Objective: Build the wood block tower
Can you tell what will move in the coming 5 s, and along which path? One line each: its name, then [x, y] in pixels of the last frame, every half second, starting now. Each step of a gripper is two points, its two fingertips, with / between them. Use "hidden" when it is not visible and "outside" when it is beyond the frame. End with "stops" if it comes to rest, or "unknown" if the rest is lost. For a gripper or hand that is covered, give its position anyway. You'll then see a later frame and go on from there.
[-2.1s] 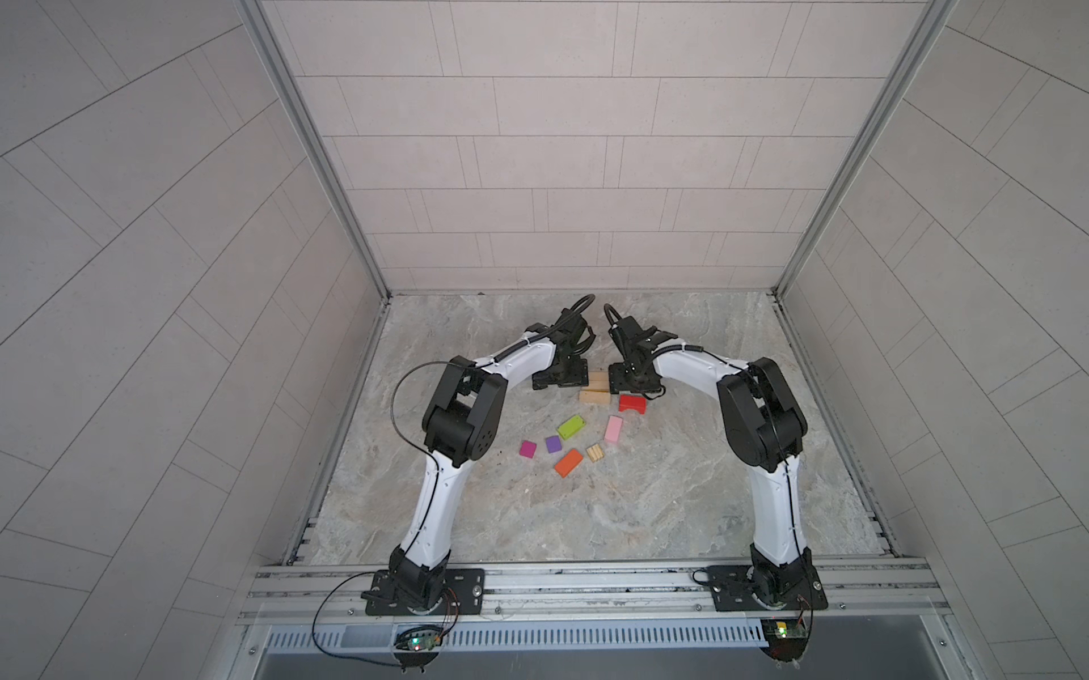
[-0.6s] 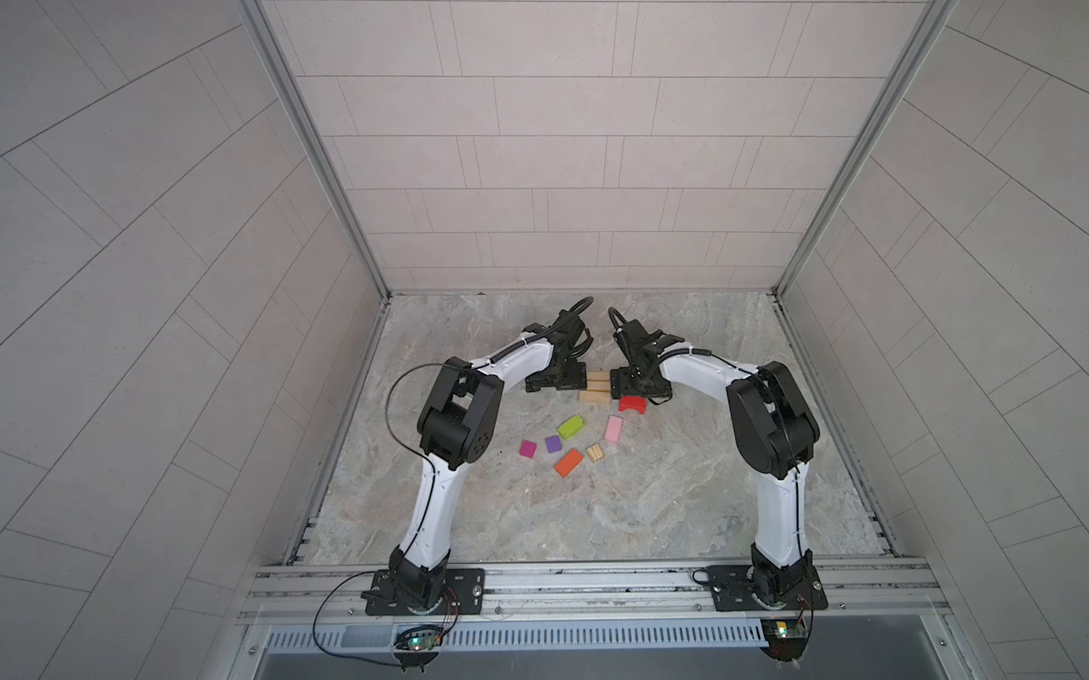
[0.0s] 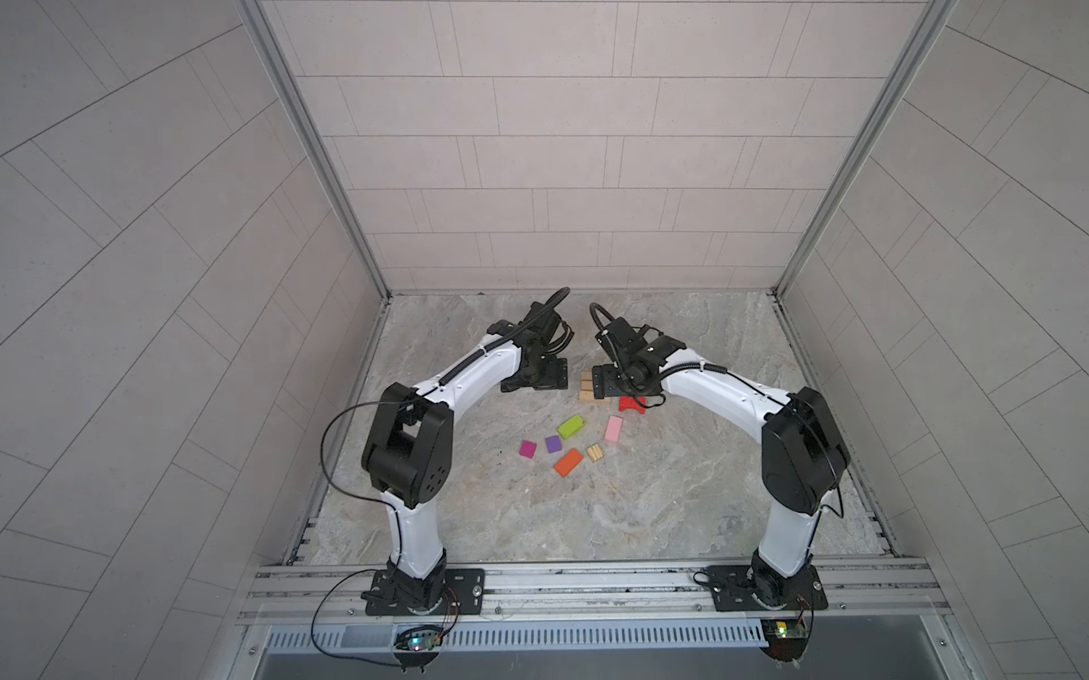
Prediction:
left gripper: [567, 382]/[567, 388] [526, 396]/[526, 401] stops
right gripper: [596, 394]/[596, 398] [575, 401]/[575, 405] [565, 399]/[565, 403] [565, 399]/[565, 403] [569, 399]/[569, 403] stops

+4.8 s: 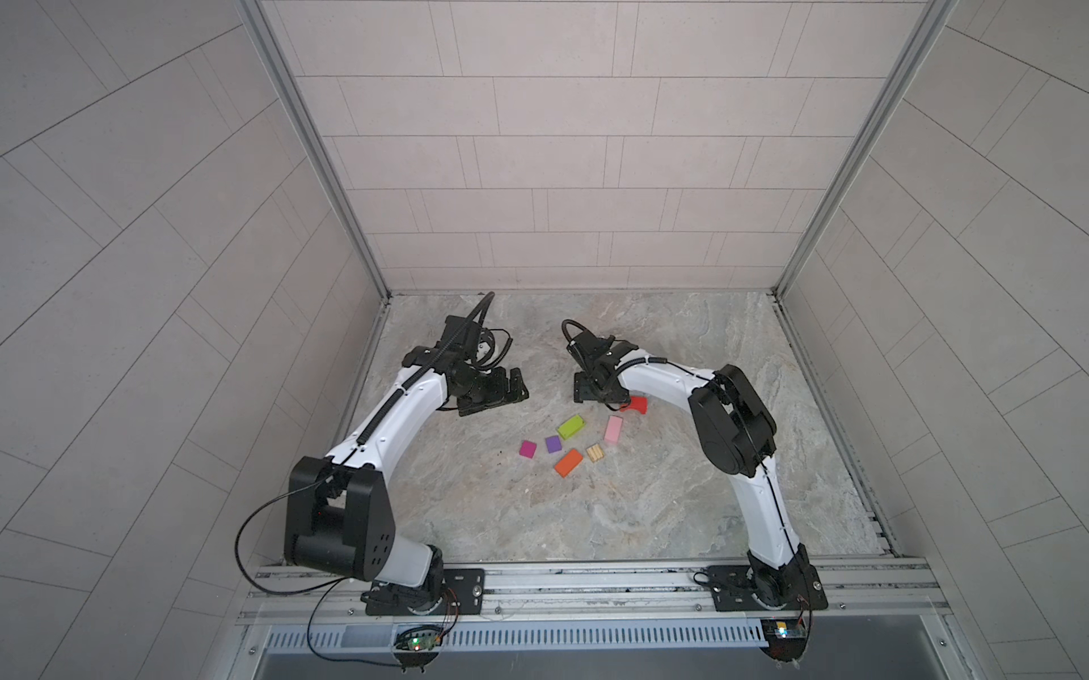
right gripper: [575, 398]/[575, 401] [575, 398]/[575, 401] [576, 398]/[576, 401] [577, 398]/[577, 401] [576, 398]/[576, 401] [574, 398]/[574, 401] [570, 398]/[570, 402] [580, 403]/[582, 408] [596, 420]/[606, 424] [600, 428]/[617, 431] [601, 430]/[621, 433]

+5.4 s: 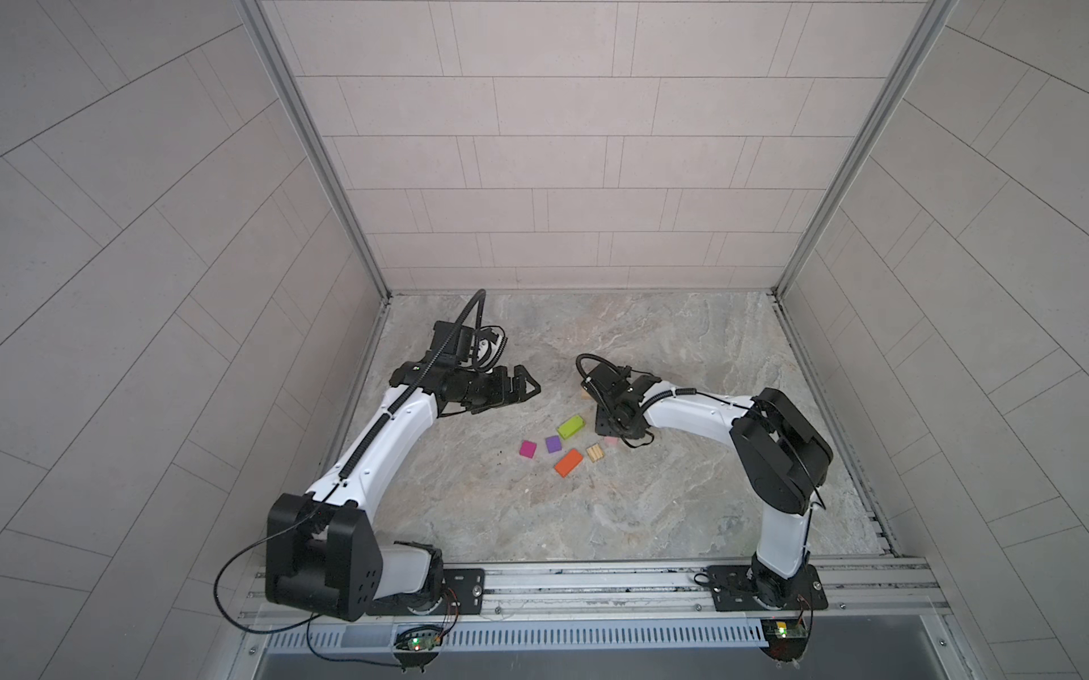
right gripper: [604, 430]/[619, 433] [603, 428]/[618, 432] [601, 422]/[617, 425] [598, 404]/[613, 406] [595, 385]/[609, 387] stops

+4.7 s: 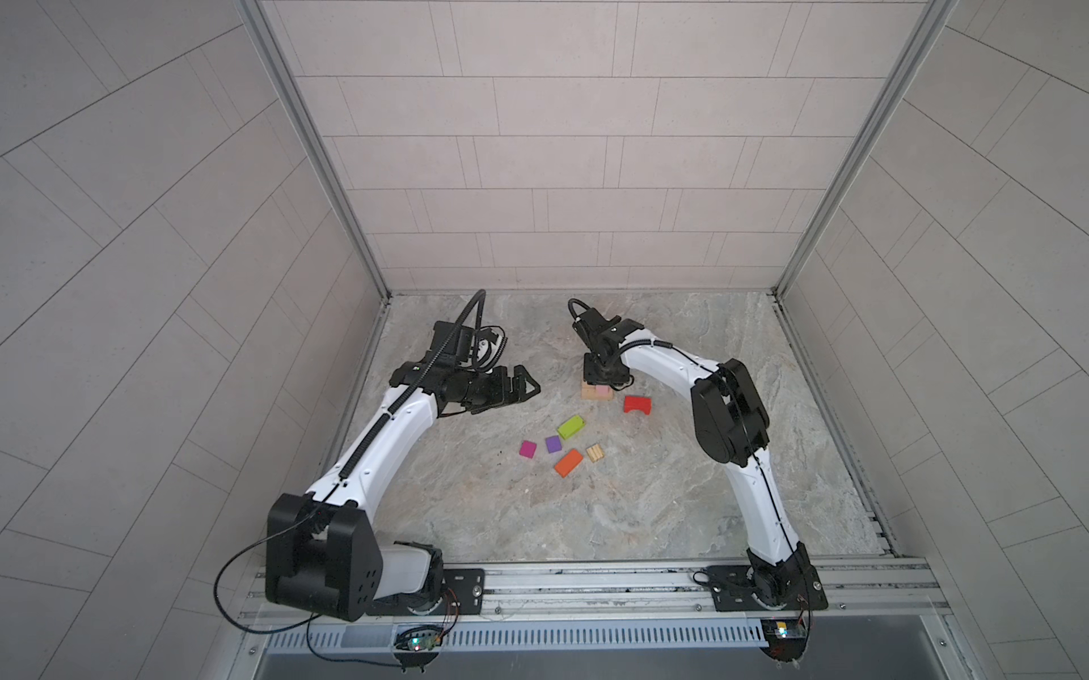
lime green rectangular block: [572, 427] [572, 427] [572, 427] [572, 427] hidden hidden hidden hidden hidden [574, 417] [581, 397]
left gripper: [541, 388]/[541, 393] [539, 388]/[539, 393] [550, 411]/[550, 420] [558, 428]/[567, 437] [567, 427]/[580, 440] [567, 423]/[582, 435] [567, 423]/[580, 434] [567, 423]/[578, 434] [567, 423]/[577, 433] [568, 413]/[580, 421] [573, 393]/[586, 398]
right gripper: [596, 382]/[609, 382] [592, 381]/[611, 381] [606, 377]/[621, 379] [624, 399]/[631, 406] [640, 415]/[648, 427] [645, 418]/[655, 430] stops

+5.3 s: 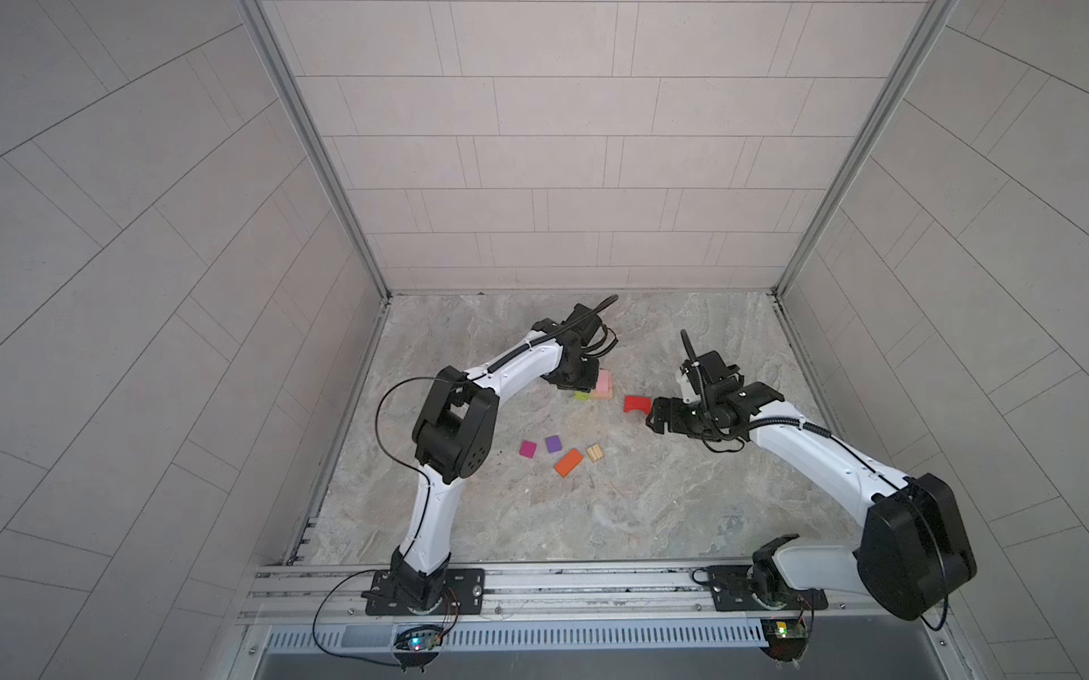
left gripper: [577, 386]/[590, 389] [579, 383]/[593, 385] [582, 381]/[596, 381] [582, 381]/[596, 381] [582, 382]/[596, 382] [581, 382]/[596, 382] [579, 377]/[595, 377] [573, 365]/[587, 365] [573, 371]/[582, 372] [572, 376]/[577, 379] [572, 381]/[572, 386]
right gripper: [647, 420]/[657, 432] [647, 420]/[658, 431] [648, 420]/[659, 430] [650, 420]/[659, 430] [650, 420]/[659, 430] [649, 420]/[659, 430] [648, 414]/[658, 425] [645, 394]/[655, 405] [635, 390]/[643, 398] [626, 385]/[631, 392] [616, 381]/[619, 386]

